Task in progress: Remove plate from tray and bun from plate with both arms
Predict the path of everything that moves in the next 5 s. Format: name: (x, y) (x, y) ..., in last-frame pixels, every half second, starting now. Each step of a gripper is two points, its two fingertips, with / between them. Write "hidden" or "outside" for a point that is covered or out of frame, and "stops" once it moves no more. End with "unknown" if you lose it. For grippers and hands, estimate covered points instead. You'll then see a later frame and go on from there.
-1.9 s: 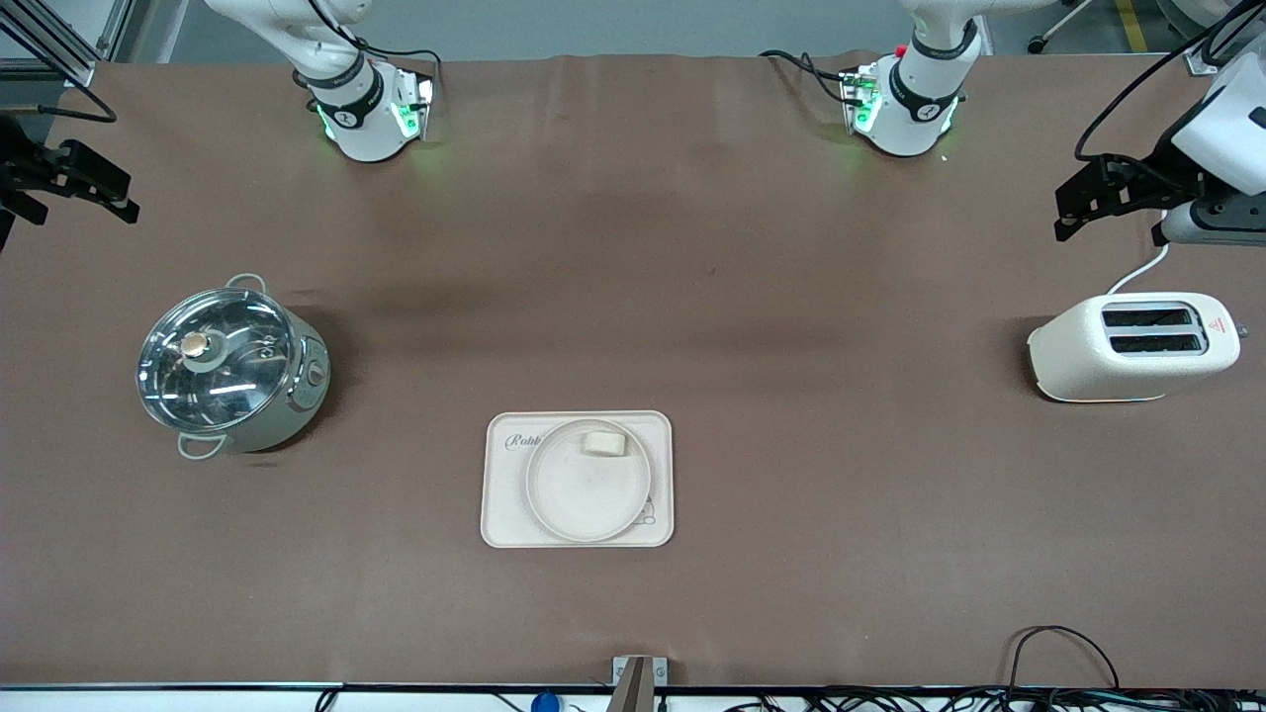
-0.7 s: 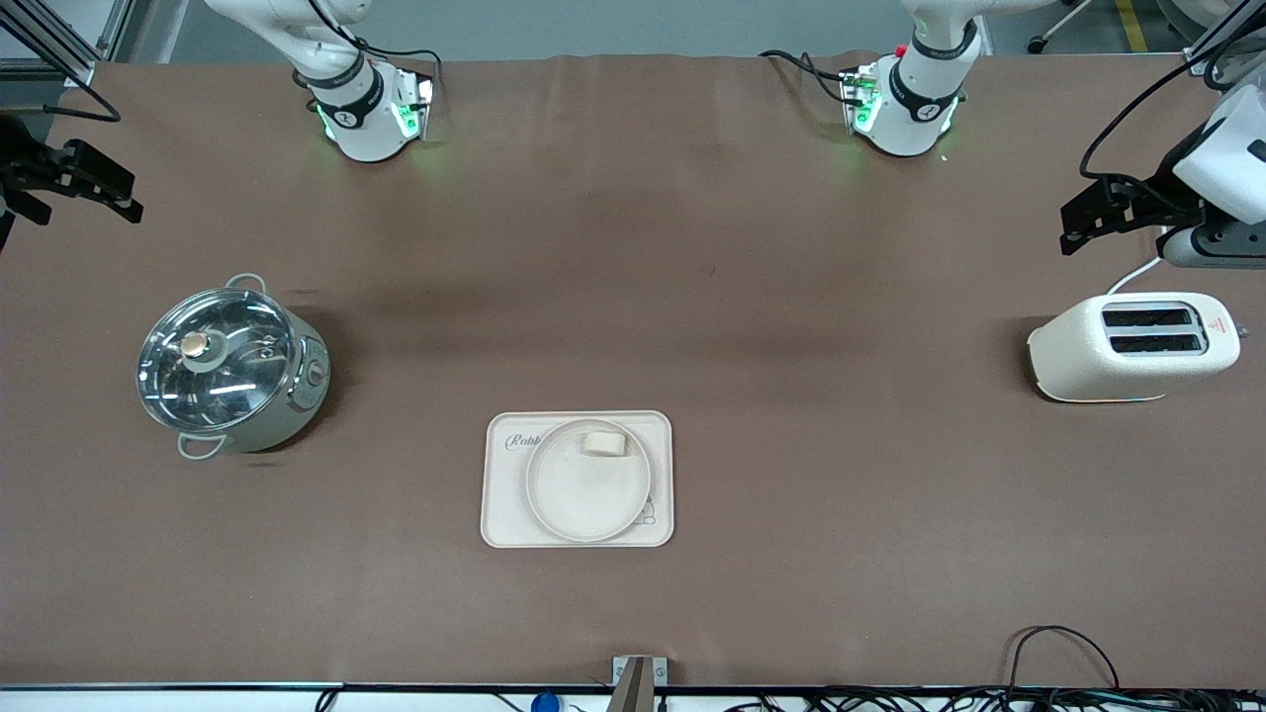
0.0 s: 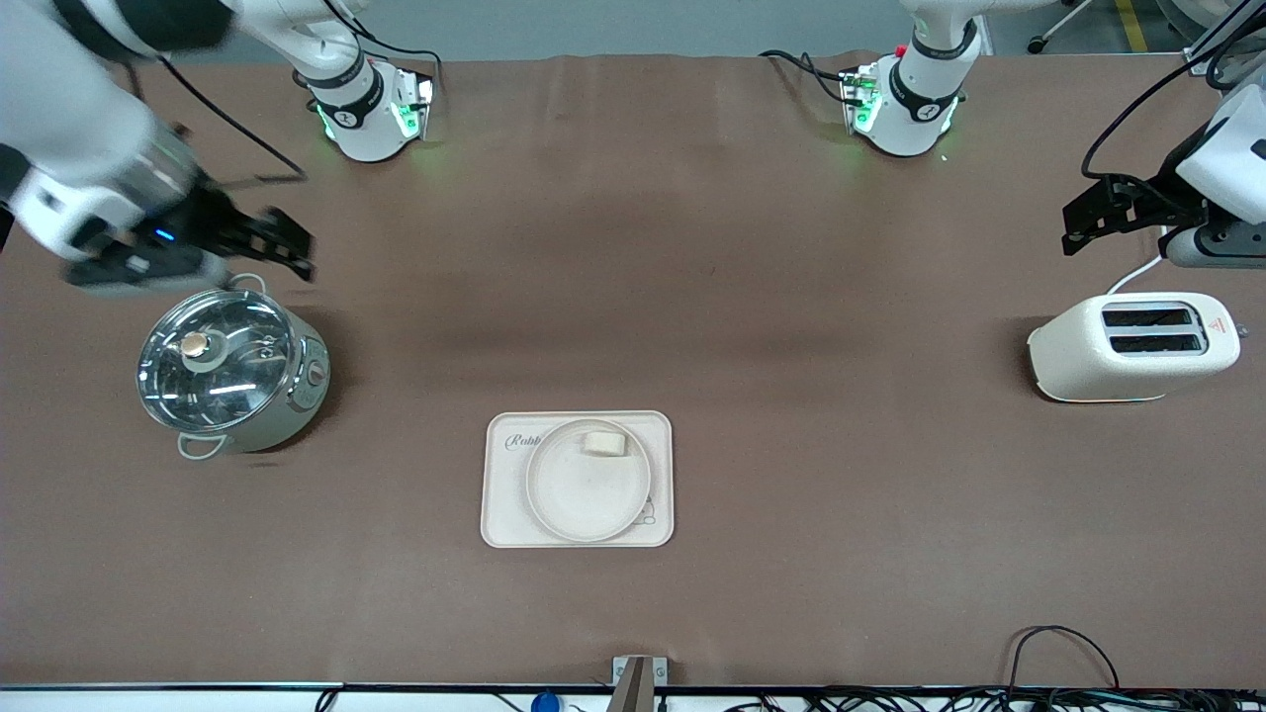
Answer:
robot's left gripper: (1070, 248)/(1158, 250) (1069, 252)/(1156, 254) (1069, 254)/(1156, 256) (1069, 255)/(1156, 256) (1074, 253)/(1161, 255) (1076, 254)/(1163, 255) (1083, 255)/(1170, 255) (1088, 265)/(1176, 265) (1089, 267)/(1178, 267) (1086, 268)/(1175, 269) (1079, 269)/(1167, 271)
robot's right gripper: (236, 285)/(310, 277) (426, 381)/(487, 378) (518, 422)/(571, 424) (492, 455)/(542, 458) (505, 474)/(536, 475) (512, 473)/(535, 474) (516, 475)/(539, 475) (520, 479)/(539, 479) (522, 480)/(537, 480) (529, 482)/(531, 482) (536, 465)/(538, 465)

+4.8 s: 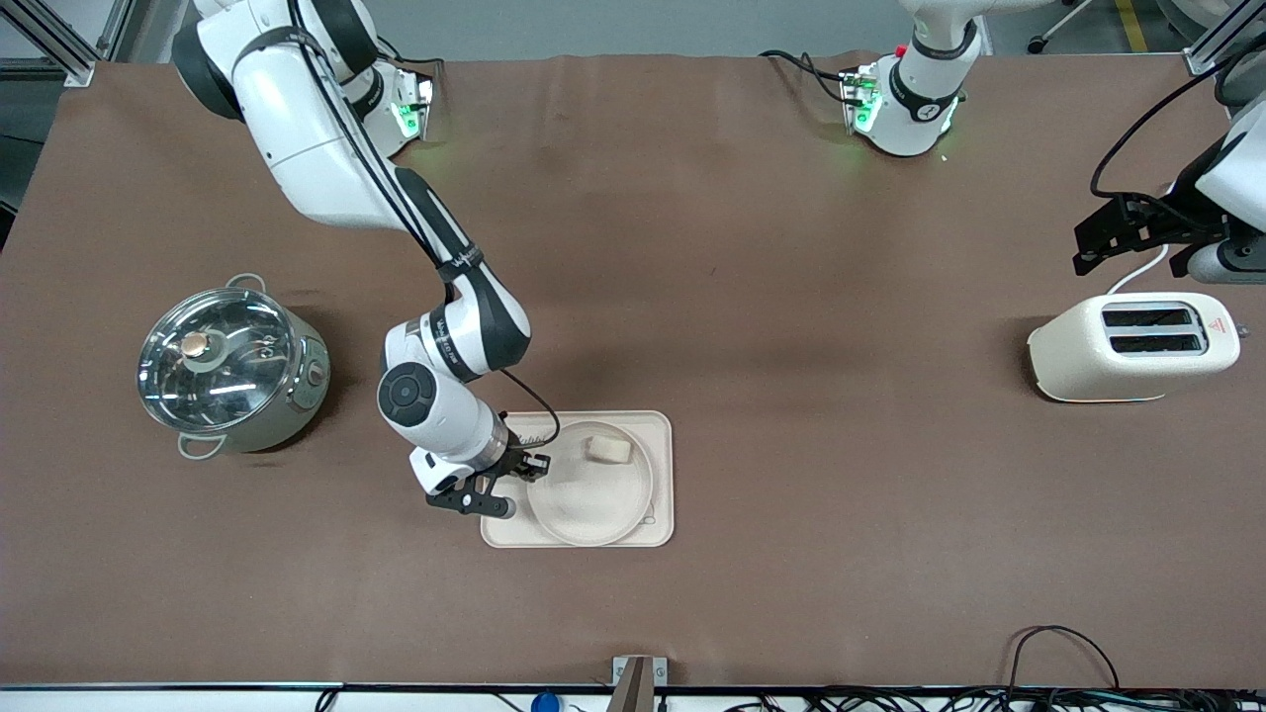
round cream plate: (589, 483) (583, 427) (577, 371) (588, 330) (599, 295) (600, 264) stops
small white bun: (609, 449) (602, 393) (595, 337) (603, 300) (610, 266) (611, 237) (612, 229) (613, 229) (613, 229) hidden hidden
robot's left gripper: (1081, 268)/(1170, 269) (1080, 269)/(1168, 271) (1082, 269)/(1170, 270) (1088, 270)/(1176, 270) (1091, 270)/(1179, 270) (1095, 278)/(1180, 277) (1055, 284)/(1140, 287) (890, 293)/(967, 302) (699, 288)/(765, 280) (614, 266)/(666, 245) (596, 251)/(634, 223)
robot's right gripper: (529, 477)/(531, 477) (528, 443)/(530, 443) (510, 371)/(513, 371) (529, 329)/(532, 328) (543, 304)/(545, 304) (543, 266)/(545, 266) (531, 255)/(554, 252) (464, 266)/(512, 263) (320, 277)/(372, 272) (99, 251)/(174, 249) (25, 226)/(114, 221)

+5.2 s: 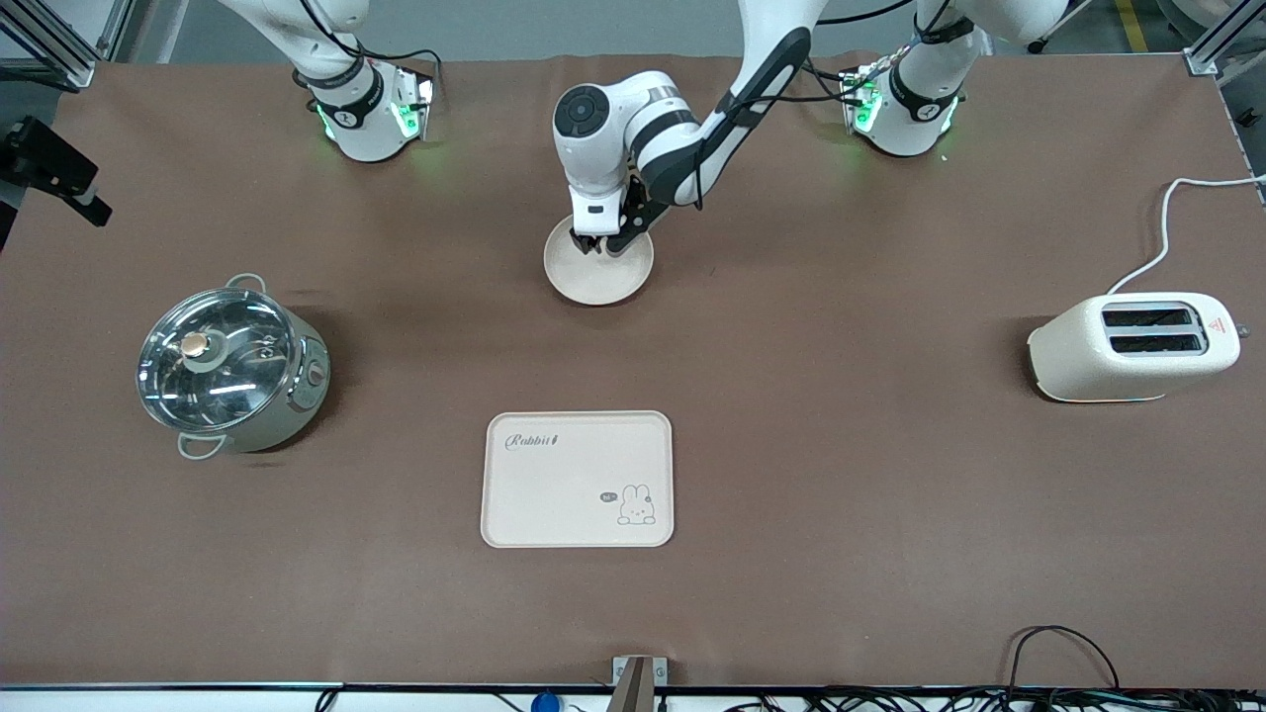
robot's left gripper: (597, 247)/(628, 218) (600, 241)/(621, 216) (609, 239)/(617, 229) (607, 249)/(611, 243) (683, 329)/(689, 321) (840, 419)/(848, 410) (905, 462)/(911, 453) (909, 465)/(917, 456) (918, 492)/(954, 458) (985, 468)/(1045, 431) (1023, 394)/(1100, 370)
robot's right gripper: (13, 223)/(103, 220) (3, 221)/(95, 218) (7, 224)/(95, 222) (32, 251)/(114, 251) (40, 263)/(121, 263) (31, 274)/(113, 275) (40, 277)/(122, 278) stops

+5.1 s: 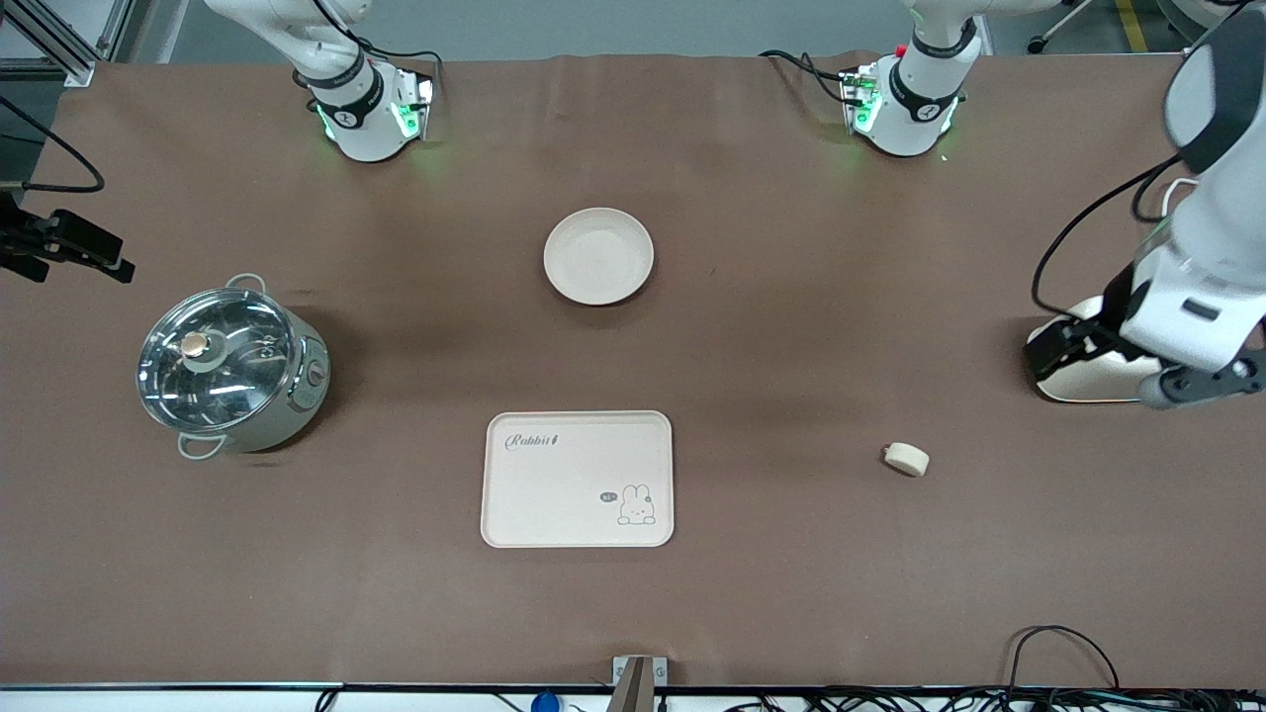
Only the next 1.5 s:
robot's left gripper: (1039, 374)/(1120, 355) (1104, 266)/(1193, 260) (1093, 224)/(1180, 219) (1078, 219)/(1166, 216)

